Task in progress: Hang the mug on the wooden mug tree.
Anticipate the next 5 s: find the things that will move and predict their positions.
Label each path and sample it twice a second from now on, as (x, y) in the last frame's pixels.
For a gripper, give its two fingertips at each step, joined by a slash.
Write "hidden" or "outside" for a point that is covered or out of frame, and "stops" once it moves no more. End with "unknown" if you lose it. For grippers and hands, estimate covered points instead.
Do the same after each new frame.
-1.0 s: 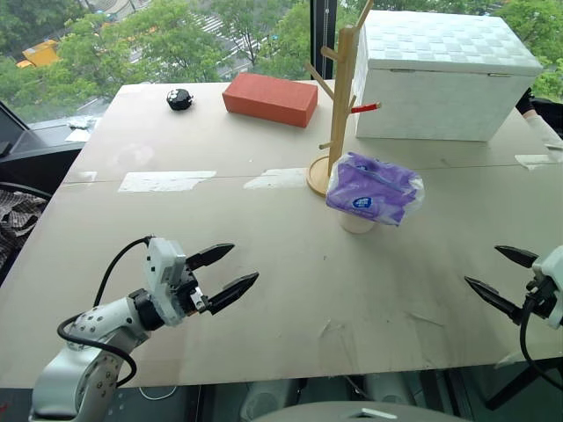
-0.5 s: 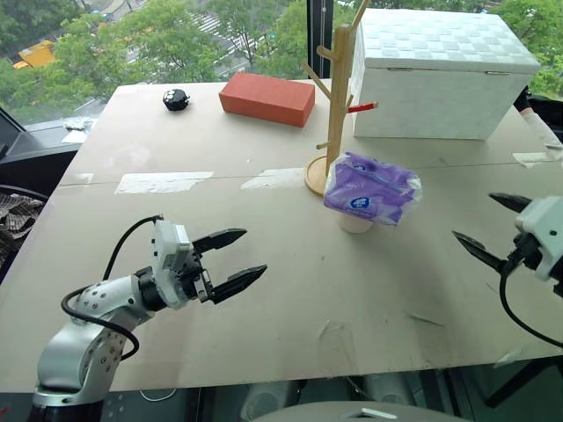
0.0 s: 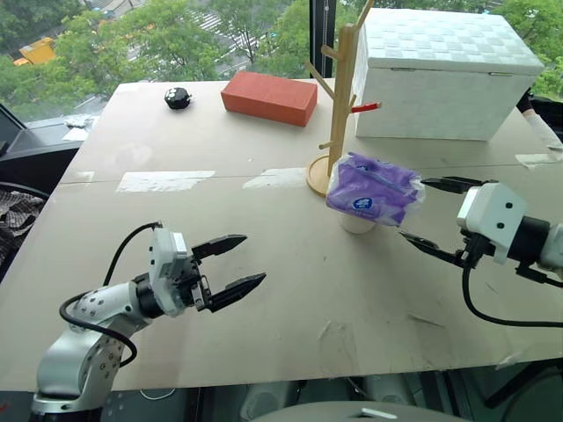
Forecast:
purple tissue pack: (374, 189) (374, 189) (447, 151) (489, 172) (494, 214) (494, 214) (494, 214) (489, 213) (485, 212) (489, 213) (494, 214)
pale pink mug: (363, 202) (363, 202) (363, 202) (363, 202) (363, 202) (363, 202) (351, 202) (359, 159) (363, 126) (358, 134) (353, 142)
left gripper: (247, 236)/(267, 273) (245, 240)/(266, 277) (248, 244)/(269, 281) (253, 241)/(274, 279) (254, 237)/(275, 275) (245, 237)/(267, 276) (229, 238)/(255, 277) (223, 233)/(252, 272) (211, 227)/(242, 264) (216, 233)/(248, 265) (220, 240)/(254, 266)
right gripper: (421, 181)/(398, 232) (392, 180)/(374, 221) (461, 168)/(442, 180) (482, 170)/(460, 183) (461, 171)/(434, 200) (407, 175)/(387, 199) (377, 184)/(365, 200) (383, 138)/(373, 152) (385, 103)/(378, 114) (408, 132)/(395, 150) (431, 161)/(413, 186)

